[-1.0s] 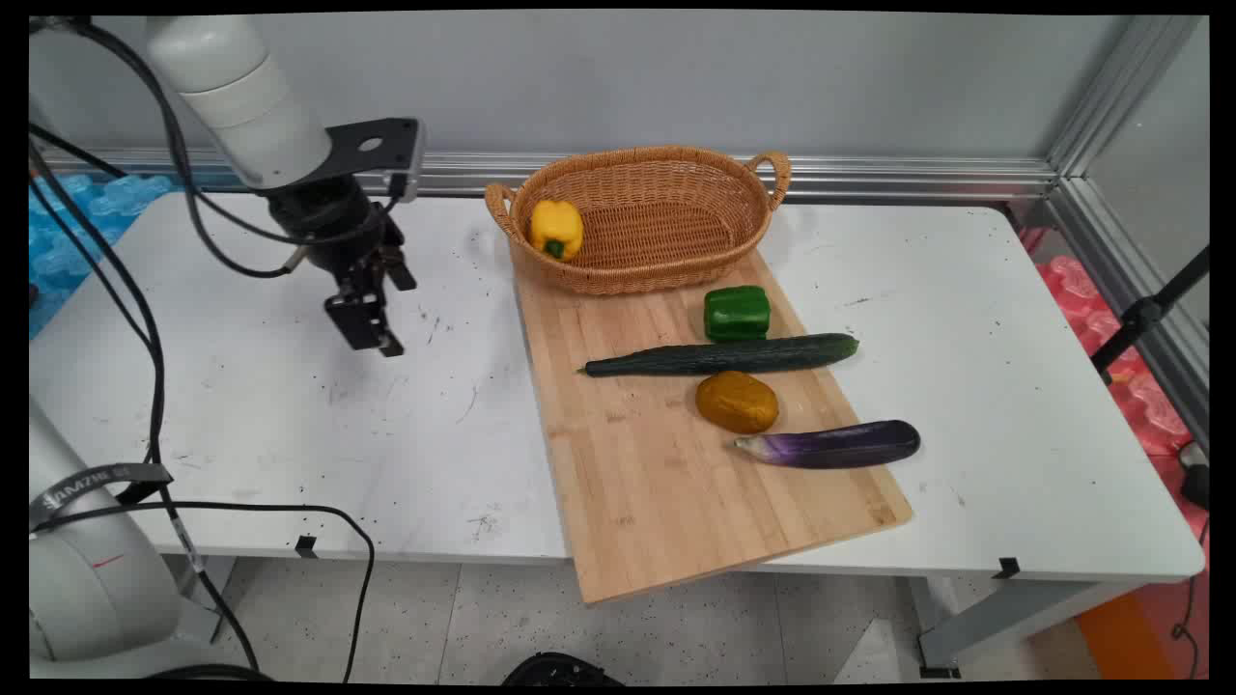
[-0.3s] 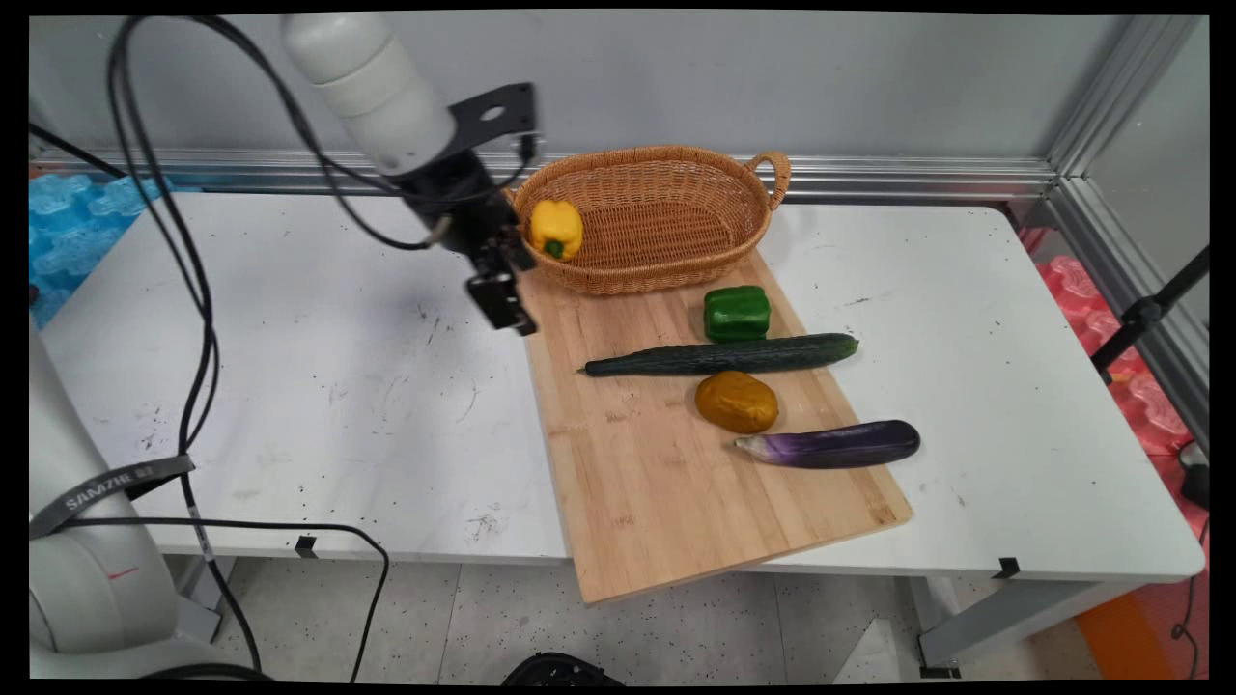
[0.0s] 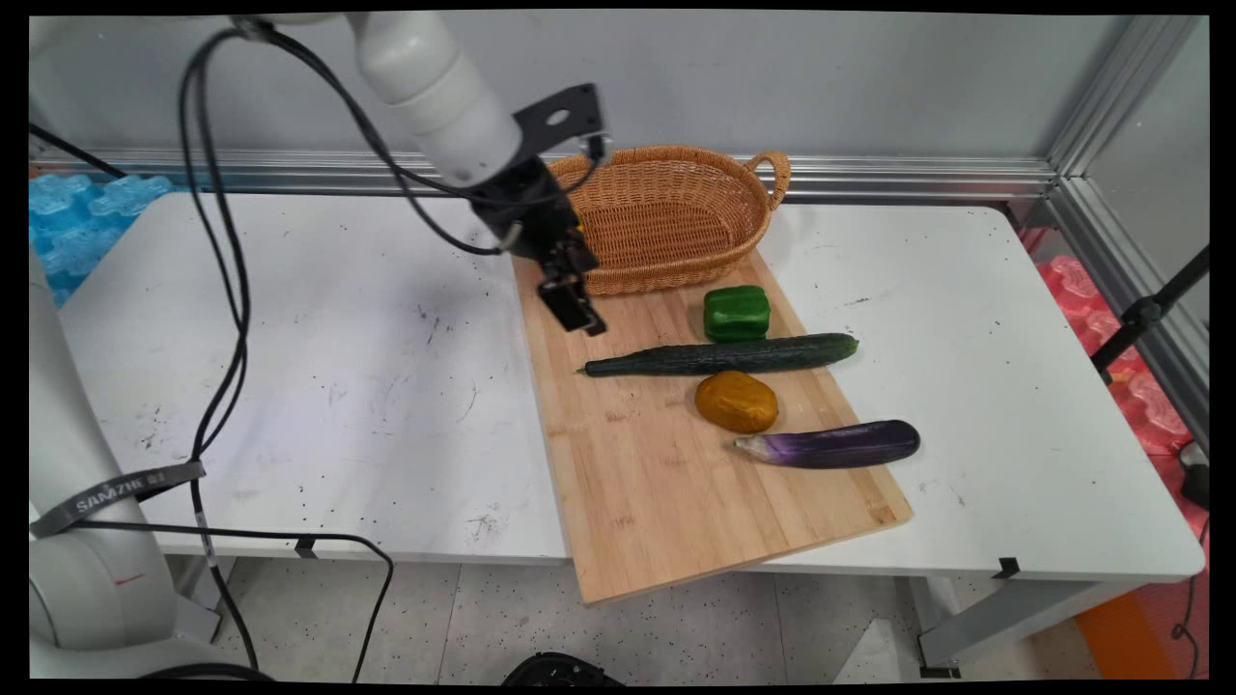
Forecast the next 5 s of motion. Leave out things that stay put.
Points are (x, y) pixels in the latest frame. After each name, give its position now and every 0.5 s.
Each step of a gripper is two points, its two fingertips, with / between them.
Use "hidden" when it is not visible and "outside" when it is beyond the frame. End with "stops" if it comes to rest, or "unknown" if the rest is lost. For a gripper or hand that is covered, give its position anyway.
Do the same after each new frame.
long green cucumber: (720, 357) (720, 357) (720, 357) (720, 357) (720, 357) (720, 357) (725, 329) (734, 275) (734, 228) (722, 190) (709, 152)
black robot gripper: (597, 328)/(589, 265) (646, 349)/(639, 283) (657, 367)/(661, 303) (671, 378)/(670, 316) (679, 381)/(676, 328) (682, 376)/(680, 341) (688, 346)/(685, 319) (695, 293)/(691, 266) (695, 246)/(691, 219) (684, 209)/(681, 184) (674, 172)/(670, 149)

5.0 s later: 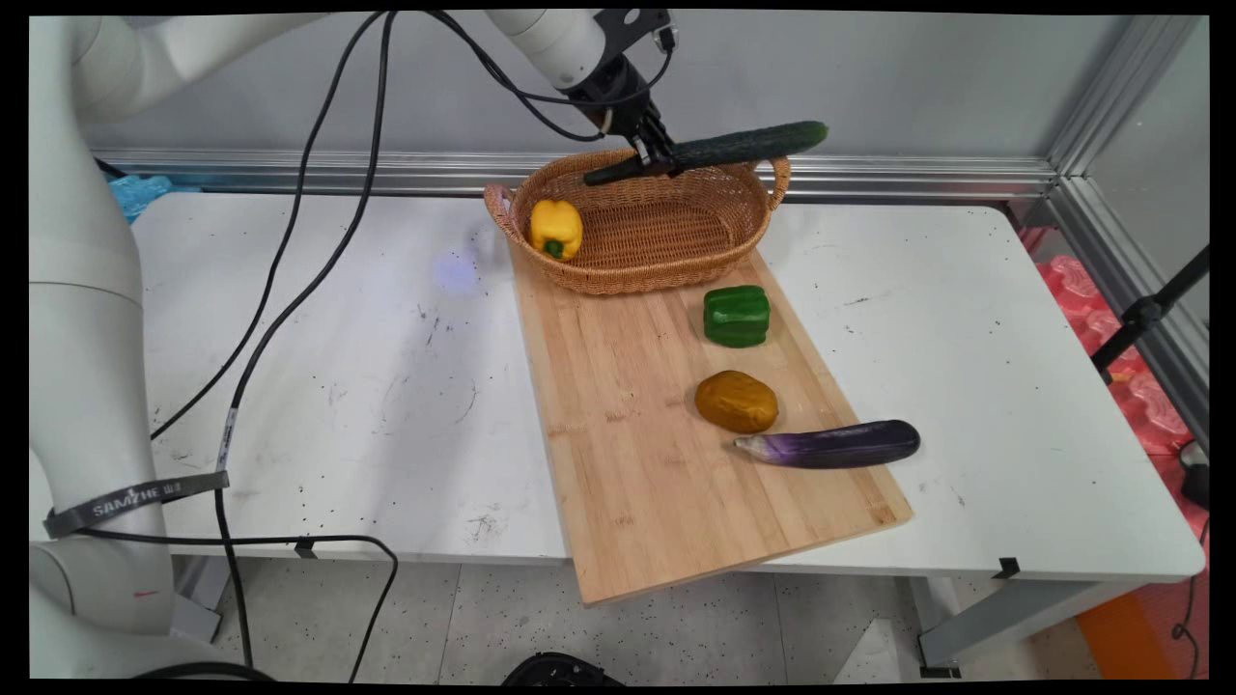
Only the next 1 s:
long green cucumber: (709, 152) (701, 162) (693, 172)

